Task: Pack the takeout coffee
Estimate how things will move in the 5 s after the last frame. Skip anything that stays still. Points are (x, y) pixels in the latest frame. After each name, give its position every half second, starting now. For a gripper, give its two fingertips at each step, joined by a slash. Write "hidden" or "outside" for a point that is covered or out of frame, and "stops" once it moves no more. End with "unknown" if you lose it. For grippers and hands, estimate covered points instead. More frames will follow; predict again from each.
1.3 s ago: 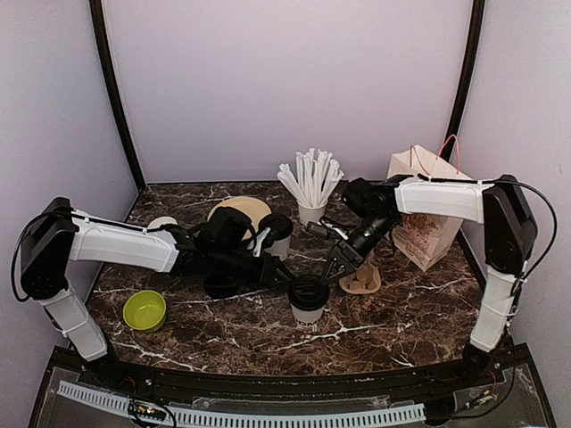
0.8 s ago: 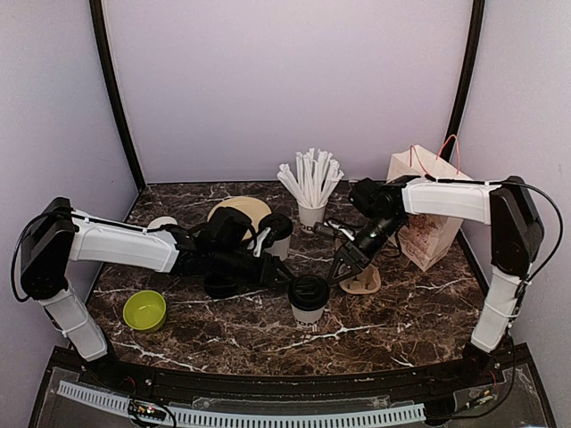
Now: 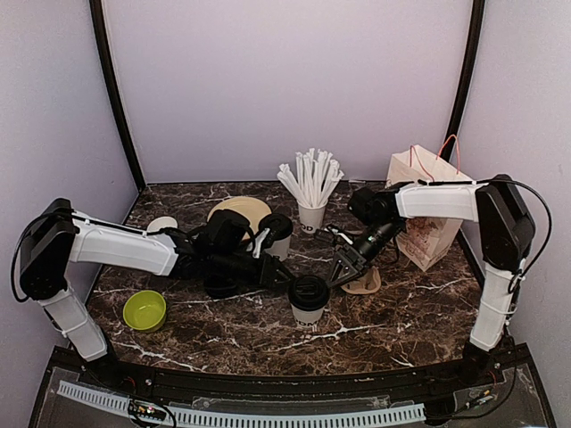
robot's left gripper: (283, 285)/(293, 284) (268, 270)/(282, 270) (274, 280)/(291, 281) (275, 306)/(291, 304) (282, 309)/(297, 307) (286, 314)/(299, 311) (288, 314)/(300, 312) (278, 297)/(295, 299) (265, 243)/(290, 253) (210, 202)/(242, 205) (201, 205)/(233, 206)
robot's right gripper: (328, 287)/(333, 287) (324, 265)/(330, 260) (335, 265)/(340, 257) (322, 270)/(328, 265) (317, 276)/(322, 271) (314, 278)/(320, 276) (313, 277)/(319, 275) (322, 266)/(328, 261) (336, 253)/(341, 234) (316, 289)/(314, 255) (311, 290)/(308, 257)

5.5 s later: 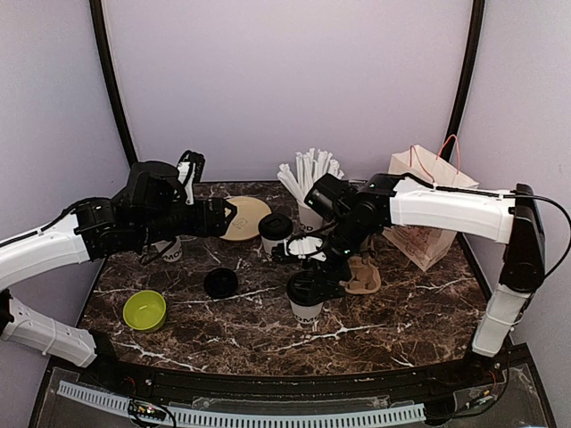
white coffee cup with black lid: (307, 296) (307, 296) (332, 275) (408, 271) (459, 277) stops
robot's left gripper: (203, 207)/(235, 209) (205, 209)/(236, 211) (207, 210)/(238, 212) (213, 206)/(245, 210) (213, 205)/(245, 209) (214, 205)/(245, 209) (216, 206)/(247, 211) (222, 209)/(252, 213) stops
robot's right gripper: (311, 303)/(306, 268) (308, 299)/(305, 273) (338, 275)/(337, 248) (416, 267)/(425, 246) (458, 273)/(471, 258) (458, 267)/(476, 250) (471, 206)/(489, 194) (455, 168)/(469, 163) (443, 167)/(457, 163) (446, 158)/(463, 152) (444, 162)/(445, 161)

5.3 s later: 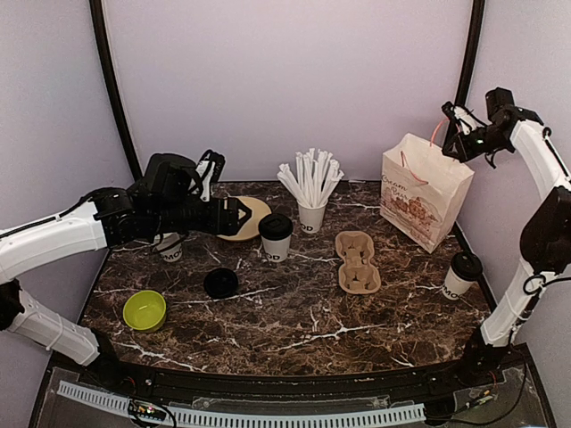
printed paper bag with orange handles: (425, 193) (394, 190) (356, 216) (326, 269) (300, 286) (294, 282) stops
brown cardboard cup carrier: (358, 262) (358, 262) (358, 262) hidden (358, 262) (358, 262) (359, 262) (367, 263) (378, 261) stops
robot's left gripper: (220, 209)/(250, 213) (201, 191)/(232, 198) (176, 169)/(211, 176) (170, 169)/(205, 175) (171, 180)/(205, 189) (172, 181)/(206, 190) (174, 175)/(208, 184) (171, 175)/(206, 183) stops
robot's right gripper: (443, 152)/(443, 152) (418, 122)/(418, 122) (390, 163)/(390, 162) (334, 216)/(334, 216) (301, 240)/(298, 229) (376, 203)/(379, 185) (375, 268)/(375, 267) (368, 280)/(368, 279) (387, 258)/(388, 257) (376, 244)/(378, 234) (370, 258)/(372, 247)

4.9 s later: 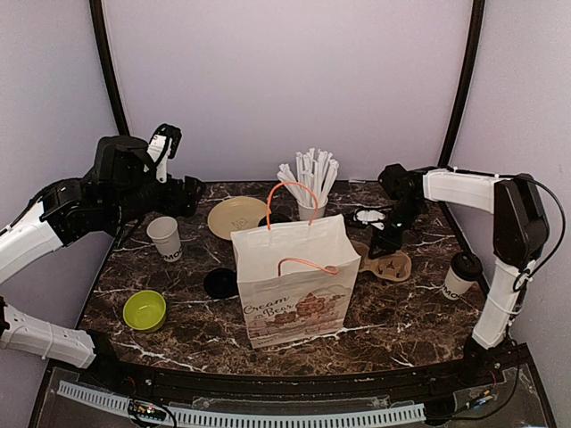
brown cardboard cup carrier: (378, 260) (378, 260) (380, 260) (385, 236) (380, 189) (361, 169) (316, 189) (291, 209) (285, 225) (290, 238) (295, 253)
robot's left gripper: (170, 178)/(204, 186) (170, 178)/(204, 186) (172, 179)/(206, 188) (198, 164)/(228, 180) (271, 187)/(284, 206) (281, 179)/(286, 187) (285, 187)/(286, 188) (285, 188)/(286, 188) (285, 187)/(285, 188) (263, 165)/(279, 183) (223, 143)/(243, 162)
robot's right gripper: (371, 257)/(372, 247) (369, 265)/(371, 253) (368, 266)/(369, 258) (378, 245)/(379, 237) (386, 187)/(387, 178) (364, 177)/(361, 166) (325, 192)/(318, 179) (294, 217)/(287, 205) (288, 232)/(282, 221) (294, 246)/(290, 236) (300, 260)/(297, 249)

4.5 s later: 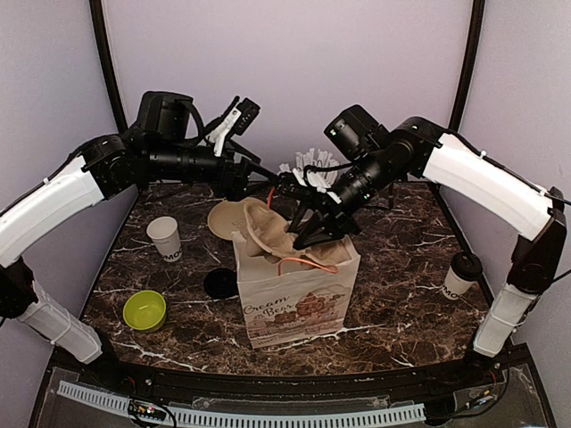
printed paper bag with orange handles: (294, 282) (300, 283) (307, 284) (319, 288) (331, 292) (337, 294) (333, 291) (343, 273) (368, 262) (371, 299) (365, 285)
brown cardboard cup carrier: (291, 239) (295, 255) (299, 267) hidden hidden hidden hidden hidden (357, 260) hidden hidden
robot's left gripper: (260, 162)/(276, 180) (223, 144)/(243, 163) (212, 146)/(233, 165) (213, 149)/(235, 168) (216, 154)/(238, 173) (243, 180)/(260, 201) (302, 201)/(312, 228) (350, 184)/(351, 185) (386, 198)/(386, 199) (404, 277)/(404, 277) (403, 233)/(403, 234)
robot's right gripper: (295, 247)/(290, 236) (300, 261)/(297, 251) (310, 284)/(308, 274) (340, 310)/(338, 300) (338, 321)/(335, 304) (340, 299)/(334, 271) (350, 268)/(344, 239) (400, 213)/(396, 182) (440, 179)/(448, 162) (434, 183)/(442, 168) (433, 183)/(442, 168)

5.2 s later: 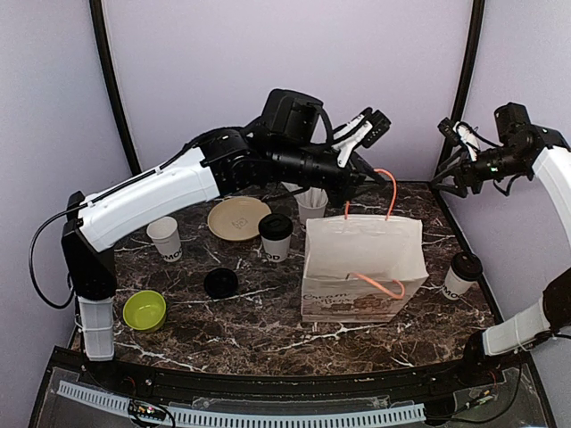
white coffee cup with black lid: (461, 276) (461, 276) (461, 276) (461, 276) (461, 276) (461, 276) (461, 276) (461, 276) (463, 253) (457, 179) (444, 156)
printed paper bag with orange handles: (361, 269) (350, 276) stops
robot's left gripper: (382, 184)/(383, 184) (347, 173)/(360, 183) (334, 157)/(348, 173) (294, 217)/(303, 241) (290, 196)/(299, 223) (291, 197)/(300, 224) (291, 198)/(300, 225) (291, 198)/(300, 225) (292, 193)/(299, 222) (355, 180)/(368, 209) (355, 196)/(360, 206)
robot's right gripper: (432, 183)/(441, 170) (438, 206)/(450, 192) (451, 237)/(465, 221) (461, 253)/(477, 234) (462, 266)/(480, 247) (462, 266)/(480, 250) (459, 268)/(477, 253) (461, 271)/(476, 259) (465, 247)/(480, 234) (470, 178)/(485, 164) (465, 163)/(476, 146)

